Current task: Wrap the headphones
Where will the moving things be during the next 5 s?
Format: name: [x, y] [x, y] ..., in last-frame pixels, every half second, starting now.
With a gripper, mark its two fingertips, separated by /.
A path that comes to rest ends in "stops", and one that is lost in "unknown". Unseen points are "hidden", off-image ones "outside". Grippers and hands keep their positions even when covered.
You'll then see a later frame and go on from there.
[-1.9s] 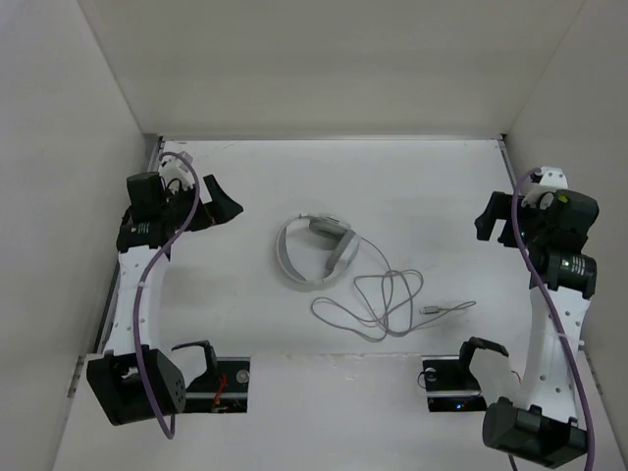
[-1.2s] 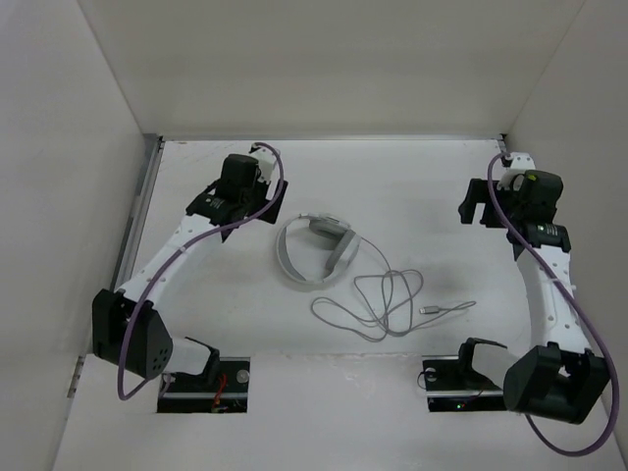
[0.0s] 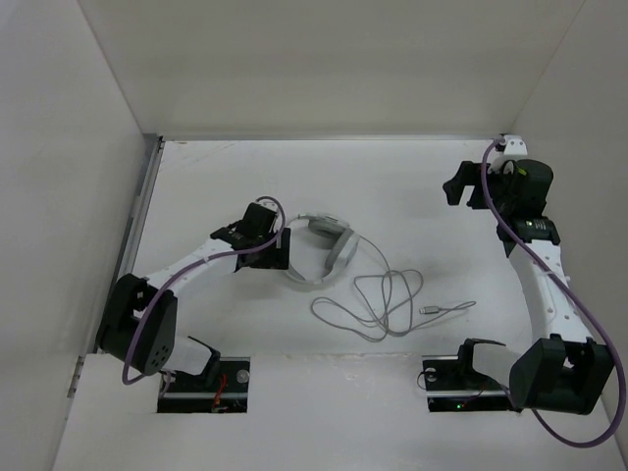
white over-ear headphones: [318, 248] [318, 248] [318, 248] [323, 245] [329, 219] [314, 146] [316, 138] [322, 97] [318, 66] [320, 56] [304, 44]
grey headphone cable with USB plug: [389, 299] [389, 299] [389, 299] [389, 299] [389, 296] [383, 279] [384, 279] [392, 268] [388, 255] [386, 250] [383, 245]
robot's left gripper: [257, 262]/[284, 264] [268, 249]/[293, 250] [274, 256]/[289, 256] [282, 254]/[287, 254] [290, 221]/[293, 221] [268, 147]/[272, 147] [272, 141]/[276, 141] [276, 95]/[280, 95] [277, 73]/[280, 72] [279, 61]/[282, 60] [270, 51]/[273, 49]
robot's right gripper: [444, 184]/[476, 184] [443, 187]/[474, 187] [443, 188]/[474, 188] [443, 185]/[474, 186] [425, 185]/[453, 184] [374, 185]/[400, 167] [357, 163]/[384, 145] [347, 167]/[372, 149] [342, 180]/[357, 168] [328, 198]/[340, 186] [327, 227]/[335, 216]

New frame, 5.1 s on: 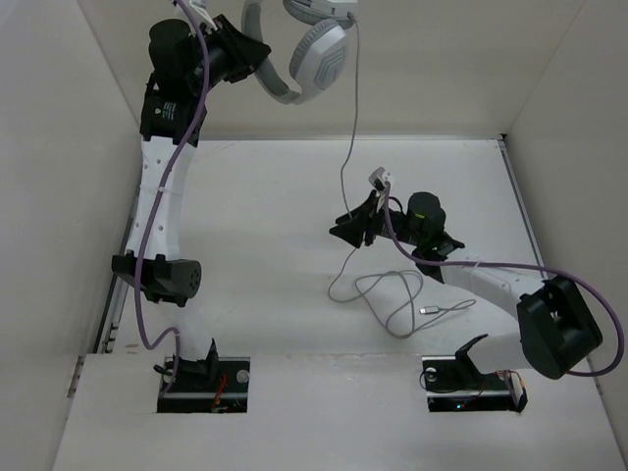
white over-ear headphones: [300, 41] [298, 36] [313, 72] [329, 140] [349, 163] [362, 179] [370, 176] [373, 140] [375, 94] [373, 54] [346, 31]
grey headphone cable with USB plug: [383, 243] [383, 240] [387, 245] [404, 270] [411, 256] [415, 247] [416, 245] [418, 240] [413, 231] [399, 210] [382, 204]
robot's left gripper: [264, 48]/[267, 46] [261, 48]/[264, 46] [267, 83]/[271, 82] [289, 133]/[293, 134] [318, 163]/[321, 165] [324, 152]/[328, 154] [334, 152]/[338, 154] [325, 117]/[329, 118] [332, 84]/[335, 84] [332, 43]/[335, 43] [297, 26]/[301, 26]
robot's right gripper: [329, 229]/[334, 221] [333, 213]/[333, 213] [342, 202]/[342, 202] [374, 148]/[374, 148] [402, 94]/[402, 94] [423, 101]/[423, 101] [416, 111]/[416, 111] [401, 131]/[401, 131] [371, 139]/[372, 138] [341, 171]/[342, 171] [307, 214]/[306, 215]

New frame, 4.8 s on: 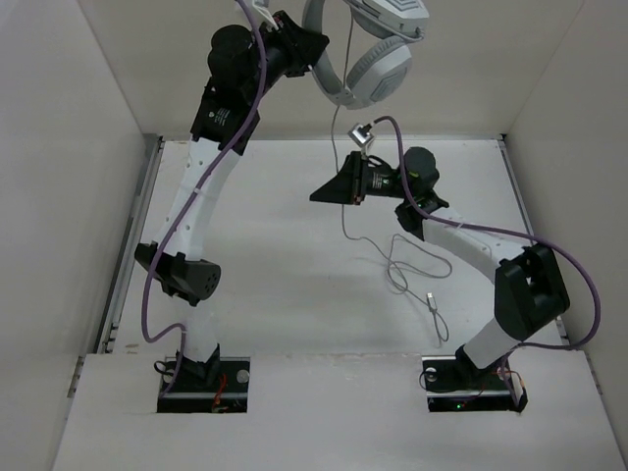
white over-ear headphones: [365, 41] [312, 14] [314, 28] [335, 92] [353, 151] [365, 174] [375, 182] [383, 186] [391, 174] [402, 131] [383, 71]
grey headphone cable with USB plug: [388, 204] [371, 204] [372, 207] [382, 229] [391, 243] [394, 242] [395, 240] [396, 239] [395, 229] [394, 205] [380, 184]
robot's left gripper: [321, 36]/[324, 36] [257, 16]/[261, 14] [252, 26]/[256, 24] [280, 85]/[284, 85] [306, 132]/[310, 133] [321, 150]/[324, 152] [337, 164]/[340, 165] [348, 162]/[351, 165] [356, 149]/[359, 151] [360, 105]/[364, 107] [340, 56]/[344, 57]
robot's right gripper: [311, 195]/[310, 195] [310, 225]/[310, 225] [306, 224]/[306, 224] [311, 191]/[312, 190] [363, 156]/[363, 156] [405, 124]/[405, 124] [407, 108]/[407, 107] [408, 110]/[410, 109] [387, 128]/[388, 127] [353, 165]/[355, 164] [322, 194]/[322, 194]

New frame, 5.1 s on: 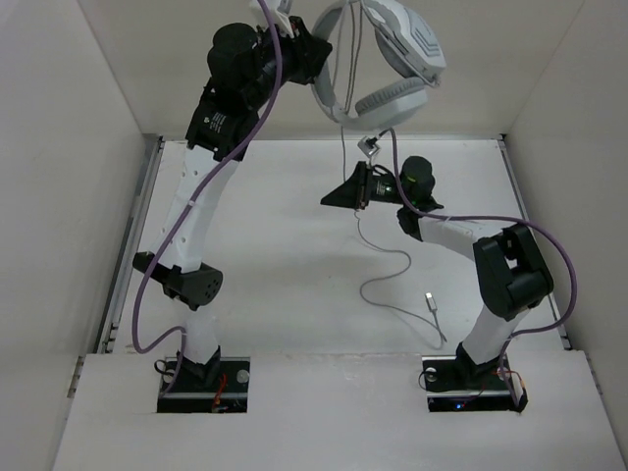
white over-ear headphones: [379, 61] [344, 37] [345, 76] [346, 116] [353, 152] [365, 170] [377, 187] [383, 193] [387, 184] [407, 162] [414, 135]
grey headphone cable with USB plug: [377, 181] [360, 184] [366, 202] [371, 219] [378, 232] [384, 229] [391, 226] [392, 227] [392, 222] [393, 202] [389, 177]
robot's left gripper: [325, 42]/[329, 43] [285, 26]/[290, 26] [265, 30]/[270, 30] [283, 82]/[287, 83] [311, 130]/[315, 132] [324, 149]/[328, 151] [336, 158]/[340, 160] [349, 165]/[352, 168] [352, 155]/[355, 157] [372, 128]/[375, 130] [375, 102]/[379, 104]
robot's right gripper: [321, 200]/[321, 200] [311, 219]/[311, 219] [305, 230]/[305, 229] [312, 204]/[312, 203] [358, 171]/[358, 170] [377, 155]/[377, 155] [406, 132]/[406, 132] [404, 129]/[404, 129] [409, 128]/[409, 127] [388, 148]/[390, 147] [326, 183]/[327, 183]

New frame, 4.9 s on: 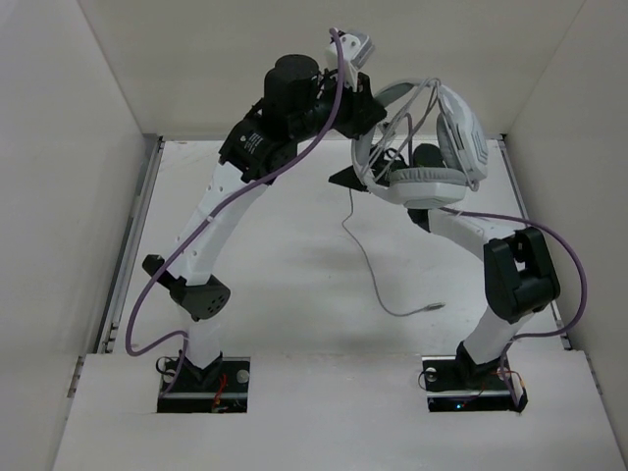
white over-ear headphones: [419, 143] [389, 94] [353, 53] [321, 33] [304, 28] [313, 52] [327, 102] [341, 151] [351, 173] [366, 178] [384, 161]
grey headphone cable with USB plug: [392, 183] [373, 149] [347, 131] [327, 134] [310, 131] [311, 133] [331, 146] [351, 160] [357, 168] [365, 168] [374, 152]
robot's left gripper: [381, 107]/[384, 109] [341, 65]/[345, 67] [293, 34]/[298, 34] [252, 23]/[257, 22] [230, 21]/[235, 20] [252, 52]/[257, 52] [281, 112]/[284, 113] [296, 127]/[299, 128] [312, 146]/[315, 148] [332, 149]/[335, 151] [345, 122]/[349, 125]
robot's right gripper: [330, 177]/[331, 177] [324, 196]/[325, 197] [319, 209]/[320, 209] [306, 229]/[307, 228] [295, 240]/[295, 240] [291, 234]/[291, 234] [346, 181]/[346, 180] [408, 136]/[408, 136] [416, 115]/[416, 115] [408, 117]/[408, 117] [390, 125]/[391, 124]

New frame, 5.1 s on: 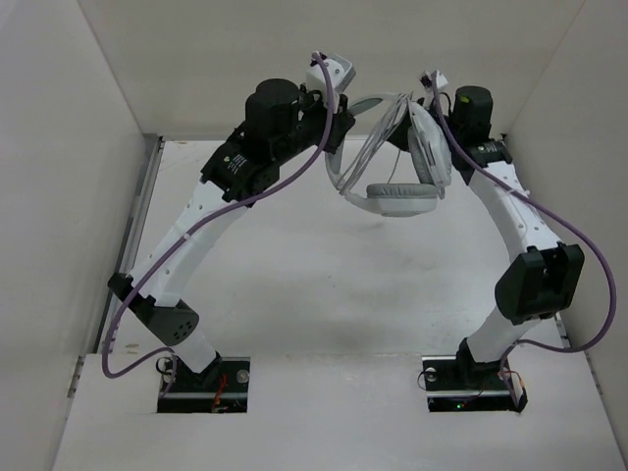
white over-ear headphones: [389, 156] [413, 132] [408, 96] [387, 66] [364, 44] [348, 39] [332, 43] [328, 70] [330, 121] [356, 157] [372, 177]
grey headphone cable with USB plug: [377, 147] [388, 127] [380, 96] [360, 78] [338, 69] [324, 69] [309, 73] [308, 94] [316, 126] [344, 154] [359, 170]
robot's left gripper: [351, 116]/[355, 118] [378, 98]/[382, 100] [355, 60]/[360, 62] [332, 40]/[336, 41] [300, 27]/[305, 27] [283, 28]/[287, 27] [270, 33]/[275, 33] [270, 57]/[275, 57] [284, 102]/[288, 103] [311, 132]/[315, 133] [336, 149]/[340, 151]
robot's right gripper: [380, 135]/[382, 134] [338, 166]/[340, 166] [332, 172]/[333, 172] [320, 188]/[321, 188] [309, 202]/[309, 201] [302, 212]/[302, 212] [294, 223]/[294, 222] [302, 210]/[302, 209] [330, 176]/[330, 176] [383, 130]/[383, 130] [392, 126]/[392, 126]

